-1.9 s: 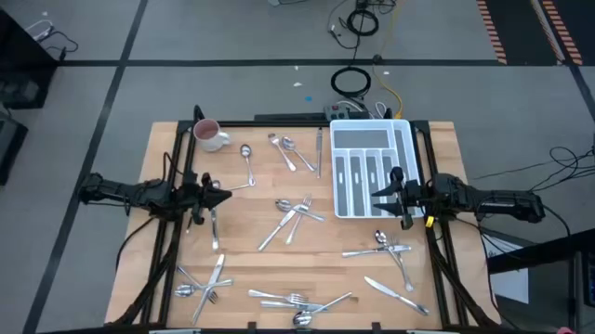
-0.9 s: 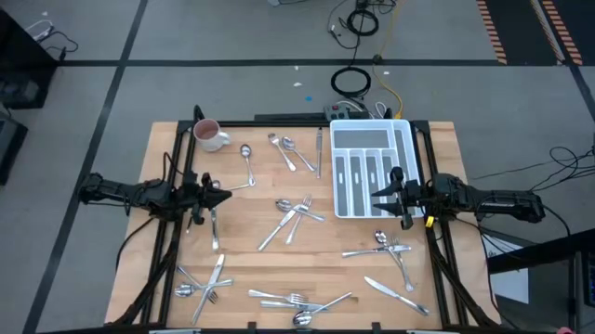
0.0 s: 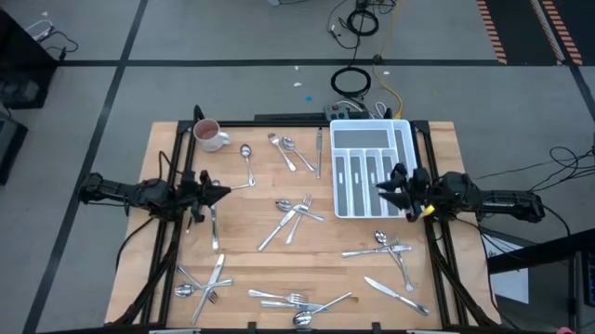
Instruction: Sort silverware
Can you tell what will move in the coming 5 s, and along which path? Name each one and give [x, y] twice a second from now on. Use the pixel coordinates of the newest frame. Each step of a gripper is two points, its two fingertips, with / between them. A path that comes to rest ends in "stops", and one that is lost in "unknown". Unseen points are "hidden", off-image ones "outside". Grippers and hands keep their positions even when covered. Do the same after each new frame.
robot's left gripper: [232, 191]/[232, 191] [227, 174]/[227, 174] [225, 170]/[225, 170] [216, 165]/[216, 165] [218, 166]/[218, 167] [220, 163]/[221, 164] [219, 179]/[226, 181] [209, 186]/[217, 189] [207, 203]/[214, 204] [204, 195]/[211, 196] [206, 192]/[213, 193]
robot's right gripper: [378, 192]/[376, 185] [384, 164]/[383, 160] [384, 161]/[385, 157] [384, 162]/[384, 158] [381, 164]/[382, 160] [378, 166]/[379, 162] [376, 171]/[377, 165] stops

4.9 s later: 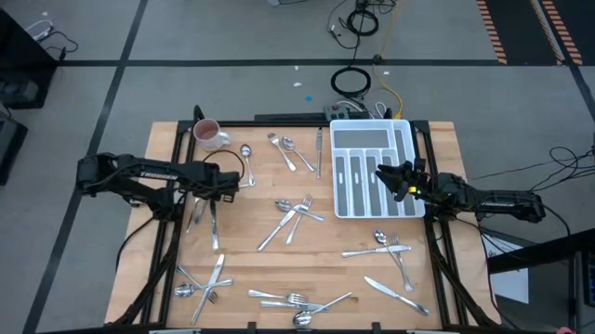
large silver spoon: [206, 201] [206, 200] [205, 199] [209, 190] [240, 181] [287, 172] [327, 166] [336, 171] [340, 169] [341, 171] [342, 180]
robot's left gripper: [207, 192]/[213, 194] [206, 192]/[213, 194] [210, 193]/[211, 193] [220, 190]/[221, 191] [282, 161]/[282, 161] [311, 155]/[311, 155] [332, 161]/[332, 161] [337, 166]/[337, 166] [342, 164]/[342, 164] [345, 169]/[345, 169] [344, 178]/[344, 177]

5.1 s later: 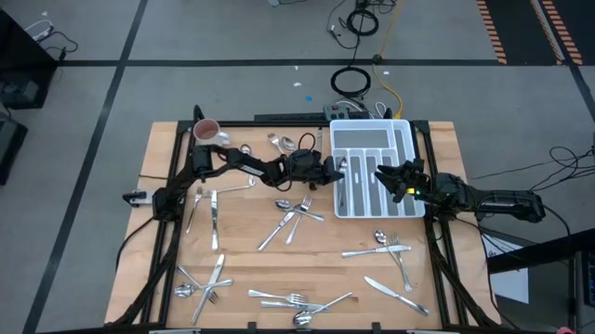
robot's left gripper: [343, 178]/[343, 178] [343, 177]/[343, 176] [342, 175]/[345, 173] [342, 165]/[344, 164] [345, 176]/[349, 178] [339, 170]/[343, 172] [338, 147]/[342, 149] [323, 134]/[327, 137] [275, 121]/[280, 125] [258, 121]/[263, 125] [258, 122]/[263, 126]
robot's right gripper: [374, 173]/[377, 167] [374, 173]/[377, 167] [374, 173]/[377, 167] [374, 173]/[377, 167] [374, 173]/[377, 167] [374, 173]/[377, 167] [376, 169]/[379, 163] [358, 156]/[358, 156] [335, 172]/[335, 172] stops

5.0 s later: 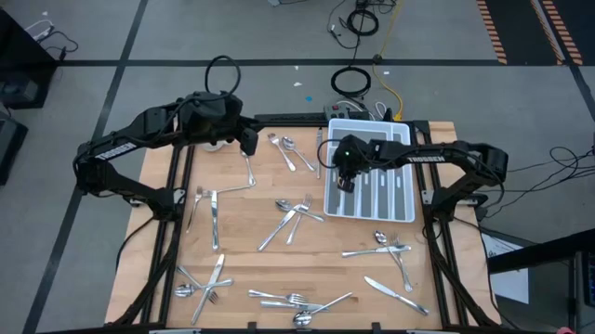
robot's right gripper: [337, 168]/[337, 168] [336, 171]/[336, 171] [327, 163]/[327, 163] [337, 168]/[337, 168] [336, 168]/[336, 168] [335, 171]/[335, 171] [331, 168]/[331, 168] [327, 159]/[327, 159] [328, 157]/[328, 157] [329, 164]/[329, 164] [328, 159]/[328, 159]

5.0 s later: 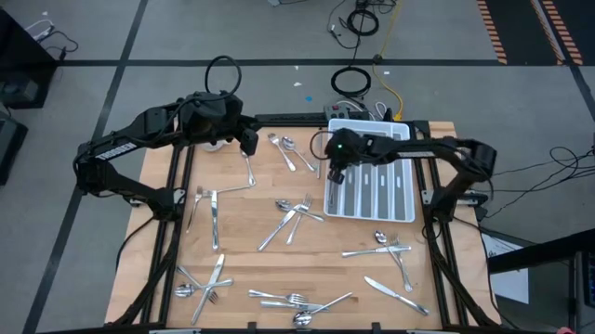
robot's left gripper: [257, 120]/[262, 124] [271, 134]/[276, 139] [282, 146]/[283, 153] [279, 141]/[278, 147] [279, 145]/[276, 150] [279, 144]/[276, 148] [278, 147]/[274, 151] [278, 148]/[278, 149] [277, 146]/[277, 146] [281, 138]/[281, 139] [280, 138]/[279, 143]
robot's right gripper: [328, 159]/[328, 159] [346, 143]/[347, 141] [357, 156]/[360, 150] [358, 168]/[361, 160] [358, 170]/[361, 163] [358, 170]/[360, 162] [358, 170]/[360, 162] [357, 169]/[360, 162] [356, 168]/[359, 161] [355, 172]/[358, 165] [355, 174]/[357, 167]

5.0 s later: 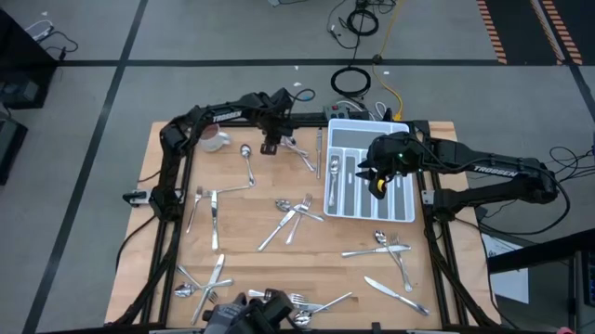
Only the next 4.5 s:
small silver spoon: [292, 147] [292, 147] [293, 147] [293, 147] [290, 145] [307, 150] [340, 162] [341, 172] [342, 182] [343, 189]
robot's left gripper: [280, 138]/[279, 143] [283, 142]/[282, 148] [284, 139]/[283, 145] [286, 145]/[284, 151] [283, 145]/[283, 146] [300, 139]/[300, 140] [340, 149]/[340, 150] [347, 168]/[346, 168] [349, 172]/[348, 172] [345, 179]/[342, 180]
robot's right gripper: [355, 174]/[357, 167] [354, 174]/[356, 166] [355, 173]/[357, 166] [354, 172]/[356, 165] [355, 170]/[357, 163] [364, 164]/[367, 157] [374, 160]/[377, 153] stops

